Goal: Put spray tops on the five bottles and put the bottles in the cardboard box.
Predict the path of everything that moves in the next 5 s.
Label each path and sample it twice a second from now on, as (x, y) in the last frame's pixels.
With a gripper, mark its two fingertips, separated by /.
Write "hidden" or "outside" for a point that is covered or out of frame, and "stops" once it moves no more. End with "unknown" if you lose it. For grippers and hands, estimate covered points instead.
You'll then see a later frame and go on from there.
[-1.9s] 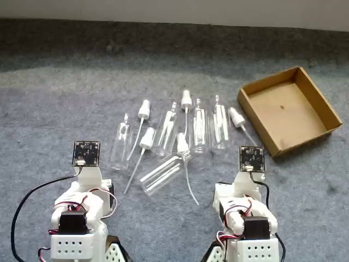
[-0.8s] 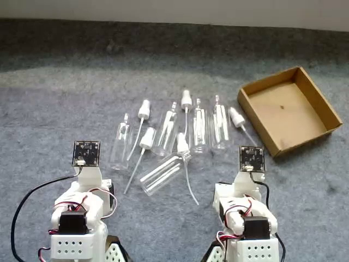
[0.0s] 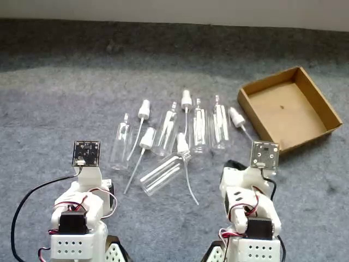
clear plastic bottle: (219, 126) (219, 126) (219, 126) (219, 126) (219, 126) (219, 126) (219, 126) (219, 126) (218, 127) (218, 124) (225, 108)
clear plastic bottle: (200, 129) (200, 129) (200, 129) (200, 129) (200, 129) (199, 129) (199, 130) (197, 131) (195, 132) stops
white spray top with tube: (187, 110) (187, 110) (187, 110) (187, 110) (187, 110) (186, 110) (186, 110) (183, 110) (180, 110) stops
right gripper: (245, 165)/(251, 168) (256, 160)/(263, 162) (267, 154)/(275, 156) (244, 134)/(256, 134) (221, 113)/(238, 112) (209, 108)/(229, 106) (204, 112)/(228, 111) (204, 116)/(227, 115) (205, 119)/(227, 118) (206, 118)/(228, 117) (214, 101)/(236, 101)

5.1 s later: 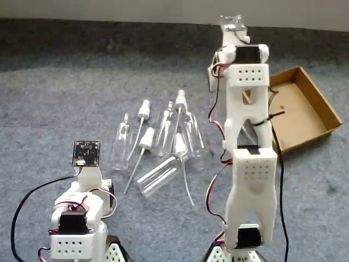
clear plastic bottle: (226, 104) (240, 99) (248, 140) (239, 152) (235, 153) (234, 153) (233, 153) (231, 154) stops
clear plastic bottle: (193, 132) (193, 132) (193, 132) (193, 132) (193, 132) (193, 132) (193, 132) (194, 132) (197, 131) stops
clear plastic bottle: (165, 130) (165, 130) (165, 130) (165, 130) (165, 130) (165, 130) (165, 130) (165, 130) (170, 131) stops
left gripper: (92, 184)/(97, 184) (92, 184)/(97, 184) (98, 174)/(107, 174) (89, 158)/(101, 159) (81, 145)/(95, 146) (96, 136)/(109, 137) (118, 128)/(130, 132) (136, 132)/(150, 137) (141, 136)/(156, 141) (141, 138)/(154, 143) (141, 138)/(152, 144)
right gripper: (215, 97)/(238, 97) (227, 88)/(255, 87) (233, 134)/(263, 134) (225, 150)/(252, 151) (221, 149)/(249, 150) (220, 149)/(247, 151) (220, 148)/(247, 150) (219, 149)/(245, 151) stops

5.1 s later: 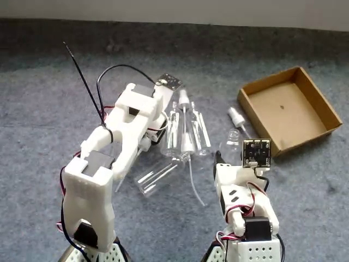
clear plastic bottle: (231, 154) (229, 148) (227, 141) (209, 135) (189, 134) stops
white spray top with tube: (139, 153) (143, 134) (147, 116) (159, 110) (153, 77) (167, 61) (184, 73) (184, 77) (179, 76) (174, 74) (175, 79)
left gripper: (141, 138)/(152, 144) (144, 121)/(157, 126) (147, 103)/(162, 108) (154, 96)/(172, 104) (145, 64)/(167, 71) (159, 48)/(182, 53) (177, 60)/(198, 67) (178, 63)/(197, 70) (172, 63)/(191, 69) (166, 62)/(185, 67) (166, 68)/(185, 73)
right gripper: (218, 150)/(244, 151) (216, 142)/(242, 141) (214, 133)/(241, 131) (193, 129)/(220, 123) (175, 133)/(201, 122) (175, 132)/(201, 121) (176, 134)/(202, 123) stops

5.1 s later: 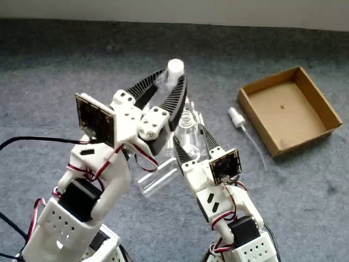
clear plastic bottle: (189, 136) (191, 138) (191, 139) (190, 140) (191, 139) (191, 138) (194, 138) (201, 137) (215, 139) (233, 141) (235, 138)
white spray top with tube: (176, 80) (187, 114) (186, 114) (185, 115) (186, 114) (187, 114) (191, 114) (199, 113) (215, 115) (234, 117) (237, 114)
left gripper: (166, 69)/(185, 74) (181, 103)/(195, 109) (179, 105)/(193, 110) (178, 106)/(193, 111) (179, 109)/(195, 115) (174, 114)/(193, 122) (151, 117)/(171, 124) (119, 122)/(135, 125) (109, 136)/(118, 137) (109, 145)/(118, 145) (109, 145)/(118, 145)
right gripper: (174, 135)/(201, 124) (176, 136)/(202, 125) (175, 138)/(200, 126) (174, 139)/(200, 127) (175, 138)/(201, 127) (176, 138)/(201, 126) (179, 136)/(205, 125) (186, 133)/(213, 125) (201, 134)/(228, 129) (218, 136)/(246, 134) (221, 130)/(249, 130)

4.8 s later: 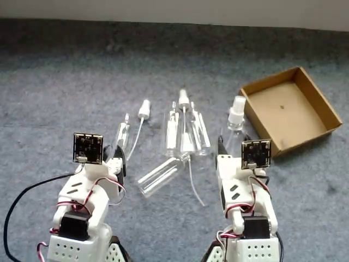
clear plastic bottle: (234, 142) (236, 133) (235, 135) (234, 136) (243, 135) (244, 134) (235, 134) (234, 127) (234, 118) (204, 120) (200, 122)
white spray top with tube: (236, 118) (239, 108) (238, 110) (238, 111) (248, 110) (249, 110) (237, 109) (242, 103) (251, 95) (220, 97) (215, 98)
left gripper: (109, 145)/(118, 145) (109, 145)/(118, 145) (110, 147)/(118, 147) (110, 147)/(118, 147) (110, 147)/(118, 147) (110, 147)/(118, 147) (119, 153)/(128, 153) (156, 161)/(163, 164) (198, 169)/(203, 174) (196, 155)/(204, 166) (193, 152)/(200, 163)
right gripper: (220, 136)/(247, 135) (222, 122)/(251, 122) (222, 126)/(250, 125) (221, 127)/(249, 126) (230, 126)/(258, 127) (231, 126)/(259, 126) (221, 125)/(249, 124) (222, 117)/(251, 118) (226, 108)/(256, 111) (194, 114)/(225, 111) (190, 115)/(221, 112)

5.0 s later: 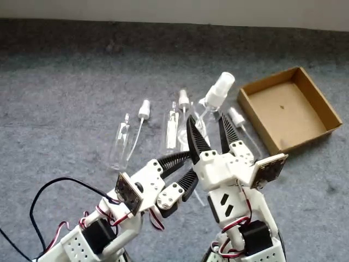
clear plastic bottle: (200, 122) (198, 122) (197, 122) (201, 121) (202, 115) (201, 108) (201, 108) (201, 108) (200, 107) (197, 106) (207, 102)
white spray top with tube: (215, 98) (212, 99) (211, 99) (212, 97) (211, 88) (207, 76) (207, 76) (207, 76) (210, 80) (211, 85) (225, 83)
left gripper: (193, 152)/(200, 163) (189, 151)/(197, 161) (187, 149)/(194, 158) (188, 150)/(193, 156) (190, 153)/(195, 158) (194, 156)/(200, 163) (198, 152)/(208, 164) (201, 141)/(209, 153) (195, 130)/(204, 141) (189, 126)/(197, 136) (191, 133)/(197, 137)
right gripper: (190, 115)/(221, 112) (188, 115)/(219, 113) (188, 116)/(219, 113) (190, 115)/(222, 111) (189, 109)/(222, 103) (185, 99)/(218, 92) (185, 99)/(218, 92) (185, 99)/(218, 92) (186, 98)/(220, 92) (187, 98)/(220, 92) (200, 94)/(234, 92)

